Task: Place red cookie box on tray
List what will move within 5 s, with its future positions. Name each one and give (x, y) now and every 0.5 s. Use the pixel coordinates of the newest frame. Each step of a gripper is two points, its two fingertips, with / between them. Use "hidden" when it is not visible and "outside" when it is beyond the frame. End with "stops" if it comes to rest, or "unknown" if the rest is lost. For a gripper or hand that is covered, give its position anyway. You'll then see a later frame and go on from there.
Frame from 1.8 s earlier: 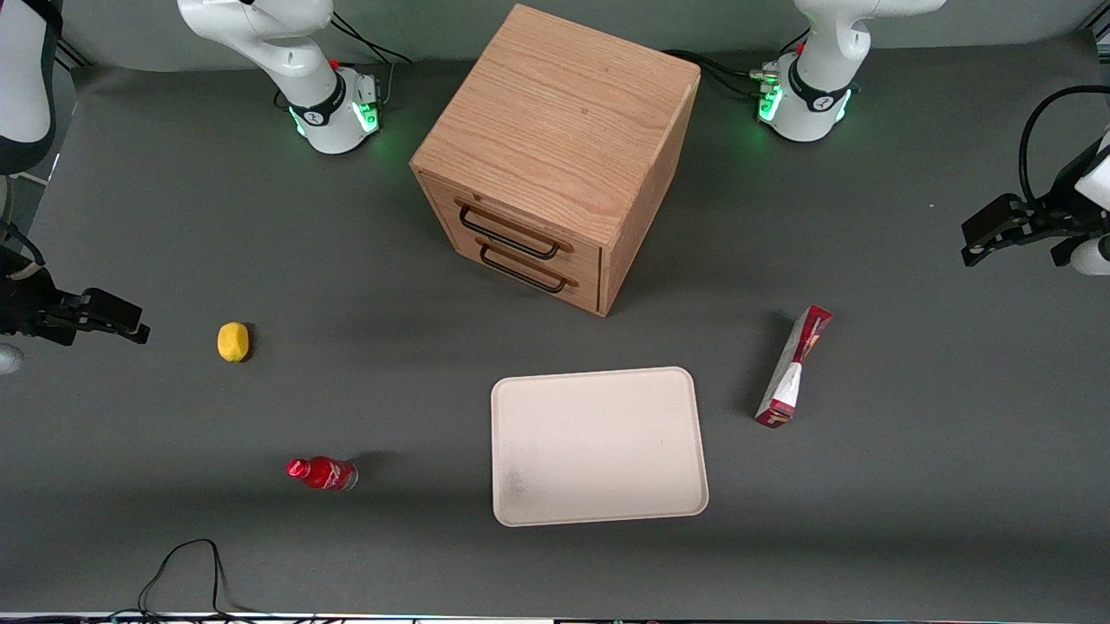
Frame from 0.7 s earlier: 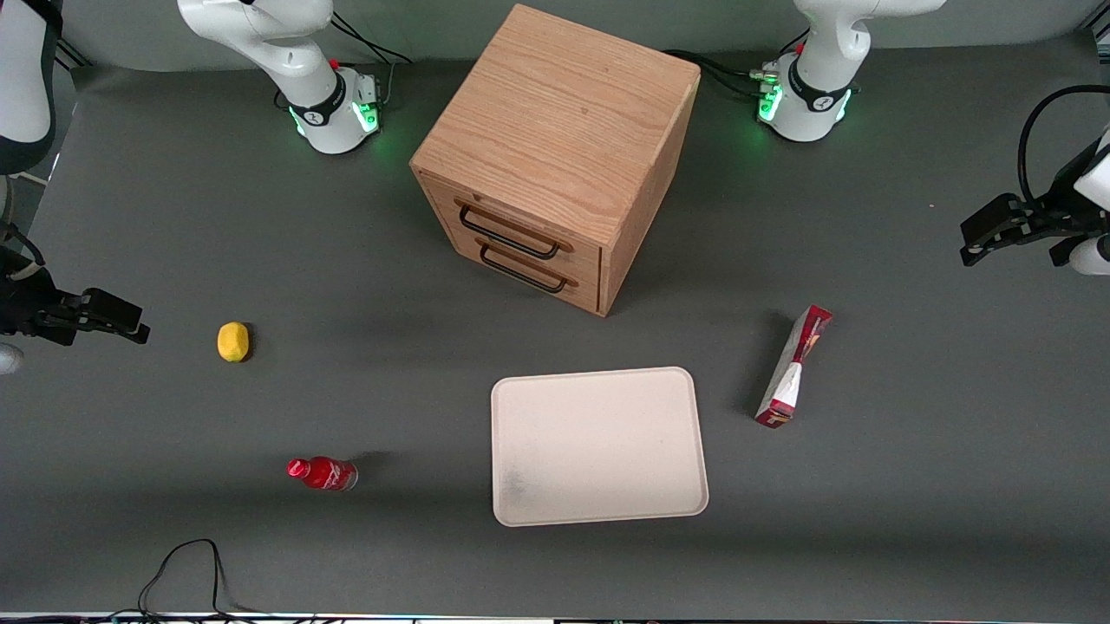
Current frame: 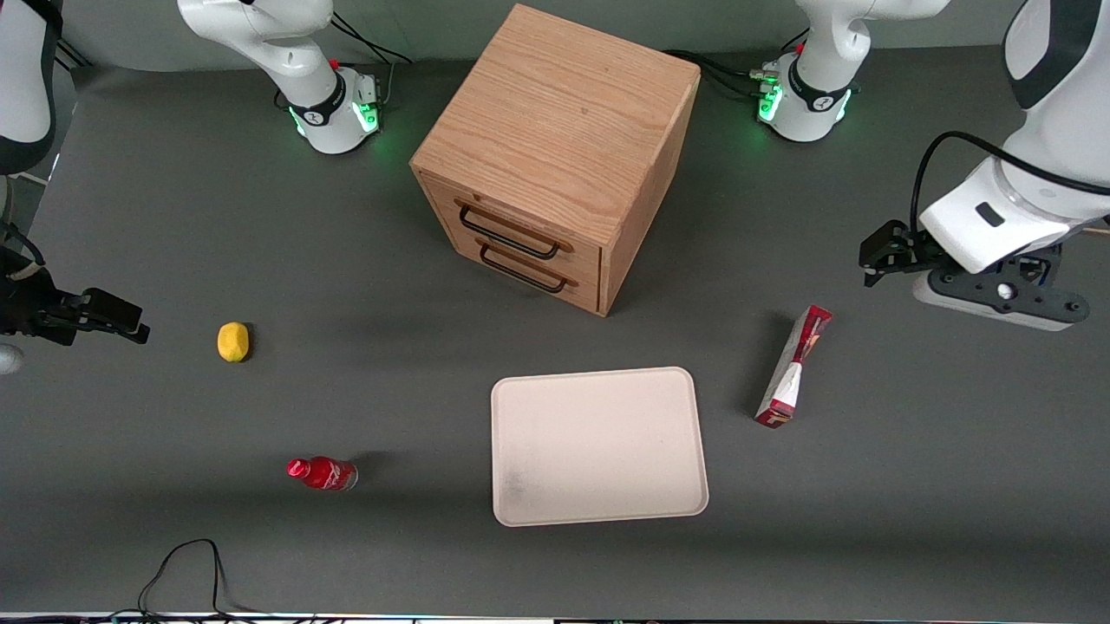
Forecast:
red cookie box: (793, 366) (793, 366) (793, 366) (793, 366) (793, 366) (793, 366) (793, 366) (793, 366) (804, 366) (836, 351) (877, 330)
gripper: (872, 280)/(949, 297) (870, 281)/(947, 307) (840, 315)/(908, 341) (802, 341)/(859, 364) (781, 341)/(831, 363) (772, 355)/(819, 378) (771, 356)/(813, 376) (787, 364)/(799, 370) (798, 366)/(800, 367) (831, 360)/(833, 361) (873, 330)/(875, 330)

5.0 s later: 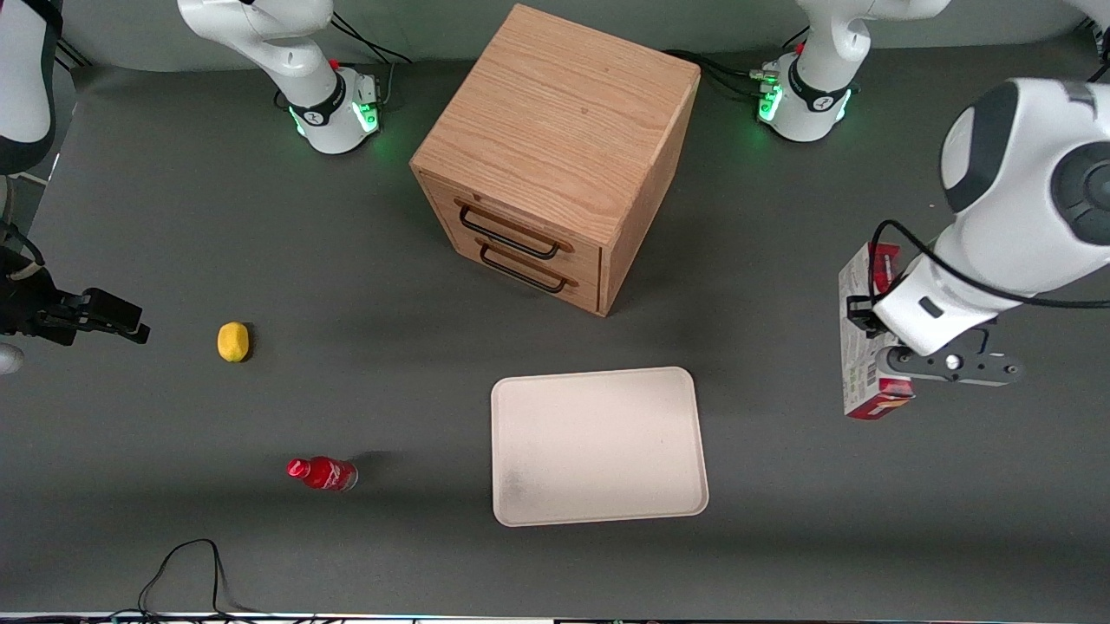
red cookie box: (876, 331) (898, 318) (878, 322) (813, 345) (734, 367) (704, 381) (688, 404) (679, 416) (674, 420) stops
gripper: (871, 332)/(874, 332) (899, 312)/(902, 312) (888, 315)/(891, 315) (805, 353)/(807, 353) (726, 371)/(728, 370) (705, 379)/(707, 378) (684, 409)/(687, 408) (676, 419)/(678, 419) (675, 422)/(677, 422) (674, 424)/(676, 424) (667, 430)/(684, 427)

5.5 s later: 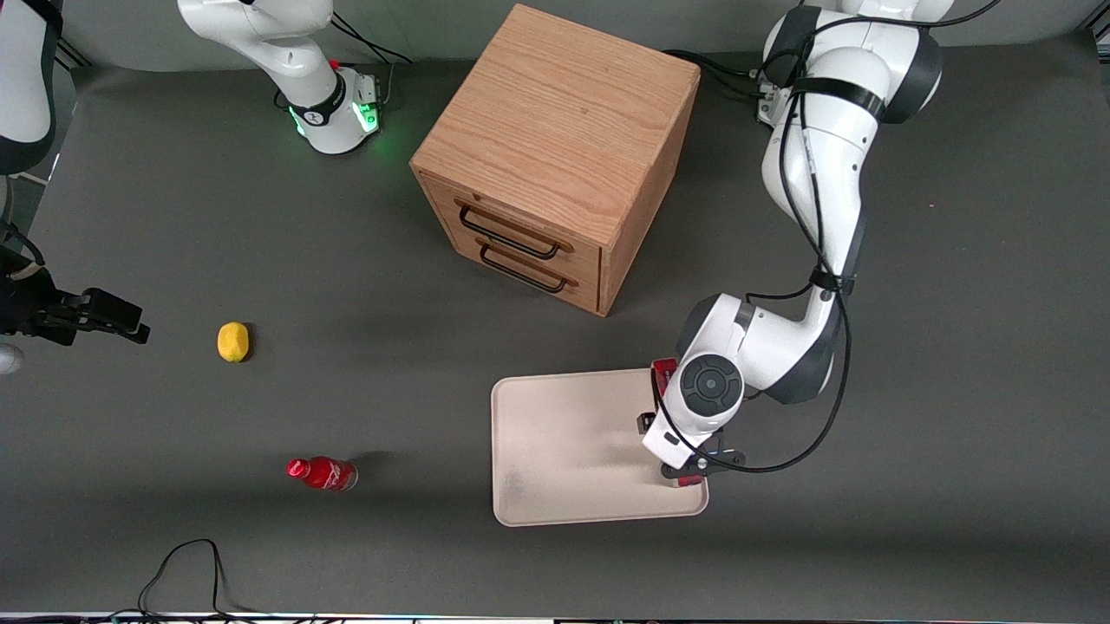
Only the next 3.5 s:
gripper: (657, 427)/(706, 419) (673, 405)/(726, 396) (683, 386)/(741, 375) (758, 350)/(828, 340) (893, 302)/(973, 301) (947, 280)/(1026, 282) (958, 267)/(1040, 268) (974, 254)/(1057, 254)

